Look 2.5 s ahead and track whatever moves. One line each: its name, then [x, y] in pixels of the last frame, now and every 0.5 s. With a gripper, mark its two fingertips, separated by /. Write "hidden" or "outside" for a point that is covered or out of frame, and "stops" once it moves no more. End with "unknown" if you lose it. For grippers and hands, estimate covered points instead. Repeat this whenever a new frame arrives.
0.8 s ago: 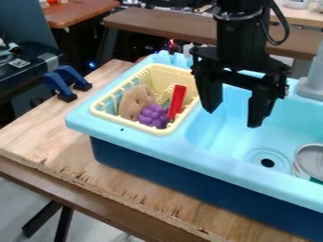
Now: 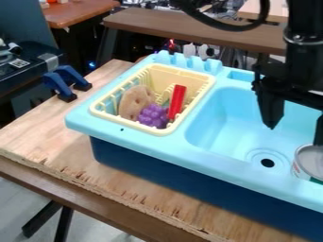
tin can: [315, 167] [315, 167] [315, 167] [309, 166] [283, 160] [235, 147]
black robot gripper: [272, 128]/[318, 145] [296, 143]/[321, 160] [295, 154]/[321, 172] [275, 164]/[319, 181] [240, 153]/[284, 169] [194, 138]/[233, 155]

